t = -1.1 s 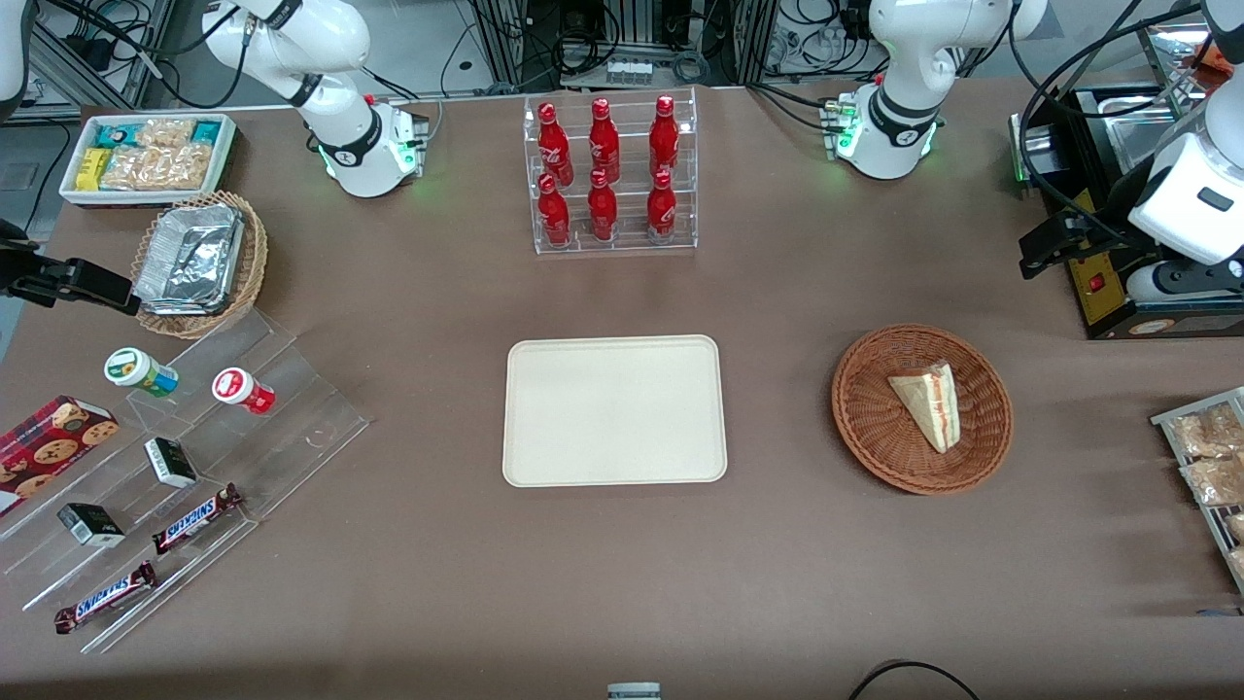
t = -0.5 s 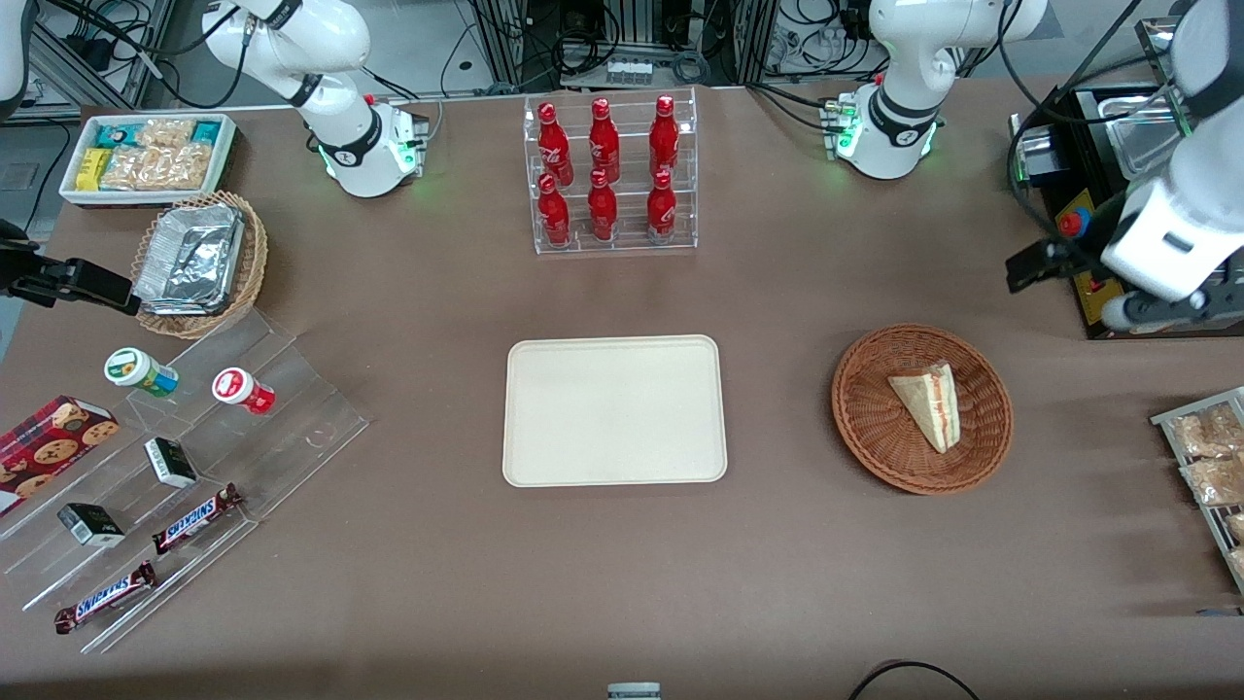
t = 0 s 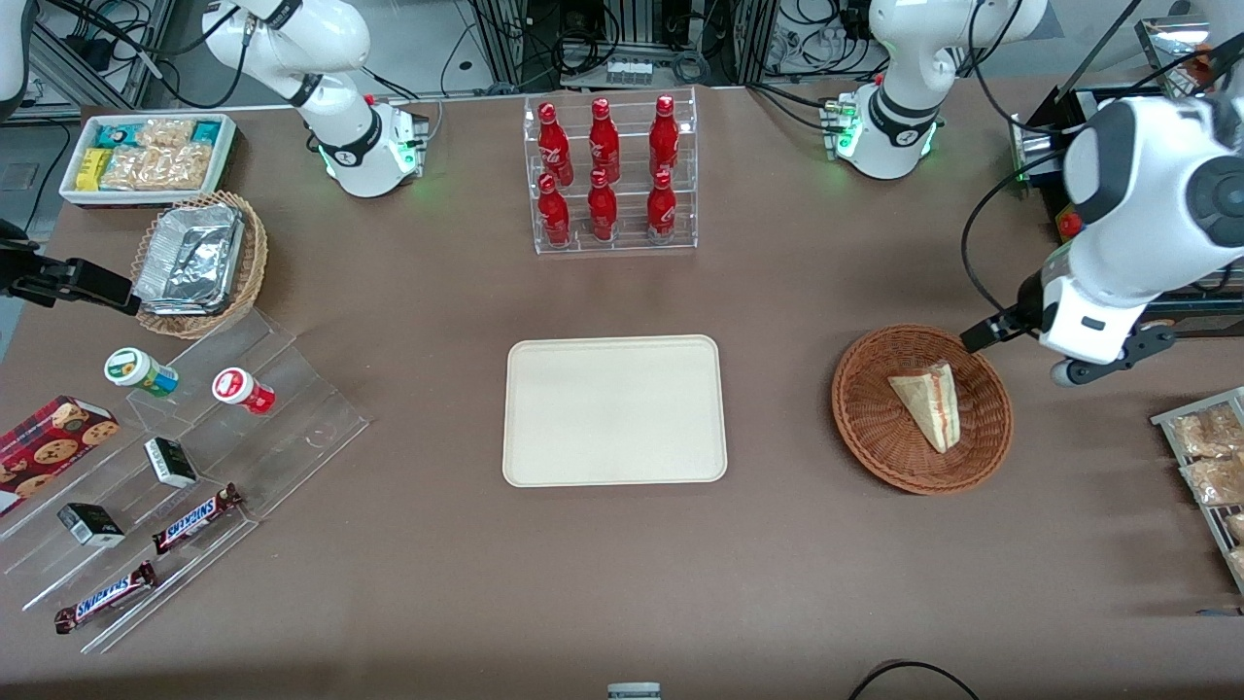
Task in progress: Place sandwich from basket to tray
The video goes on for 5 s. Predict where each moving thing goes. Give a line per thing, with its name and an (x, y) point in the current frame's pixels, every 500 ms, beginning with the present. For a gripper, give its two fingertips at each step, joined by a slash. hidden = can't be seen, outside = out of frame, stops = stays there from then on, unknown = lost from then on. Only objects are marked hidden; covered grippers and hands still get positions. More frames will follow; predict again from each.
triangular sandwich: (929, 404) (929, 404) (929, 406) (929, 407) (931, 407) (924, 399) (886, 385) (790, 387) (703, 401) (673, 406) (665, 407)
gripper: (971, 345)/(1027, 320) (942, 368)/(989, 340) (926, 385)/(972, 359) (913, 399)/(957, 374) (916, 393)/(934, 383) (934, 381)/(945, 375) (884, 360)/(894, 357) (778, 346)/(789, 346) (689, 368)/(700, 368) (668, 384)/(678, 384) (656, 388)/(666, 388)

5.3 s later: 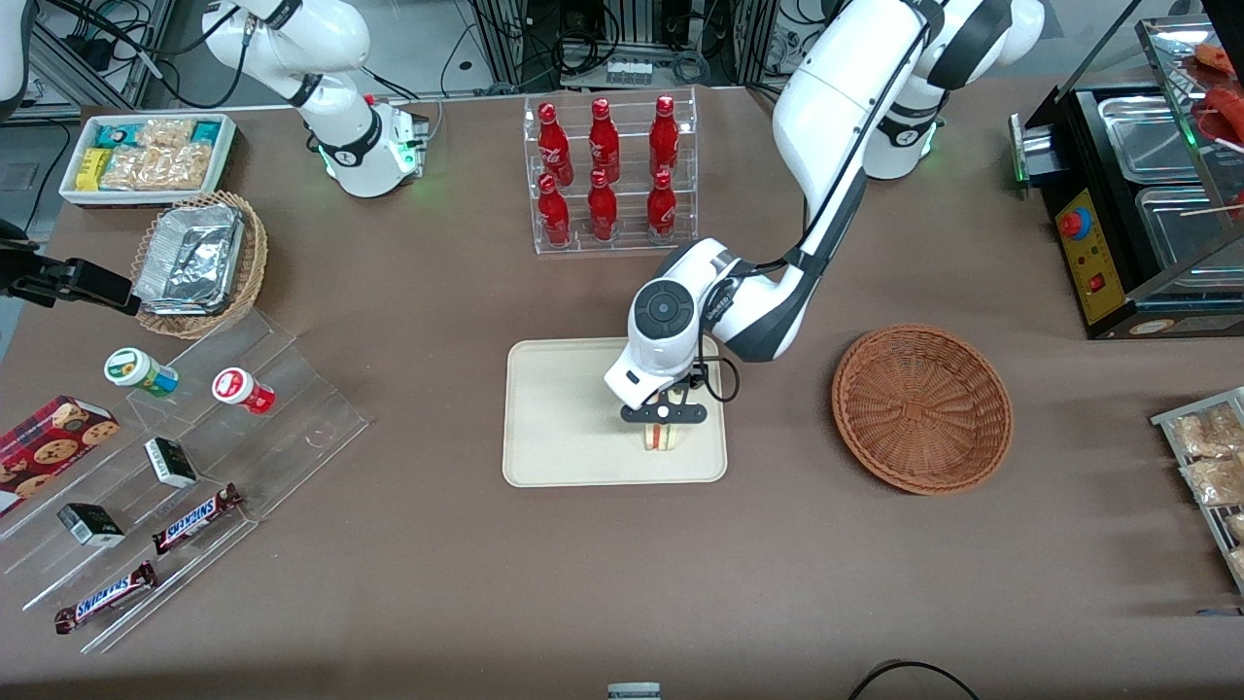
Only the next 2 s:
gripper: (650, 390)/(677, 389) (633, 393)/(685, 391) (642, 401)/(697, 395) (743, 423)/(803, 413) (864, 399)/(930, 393)

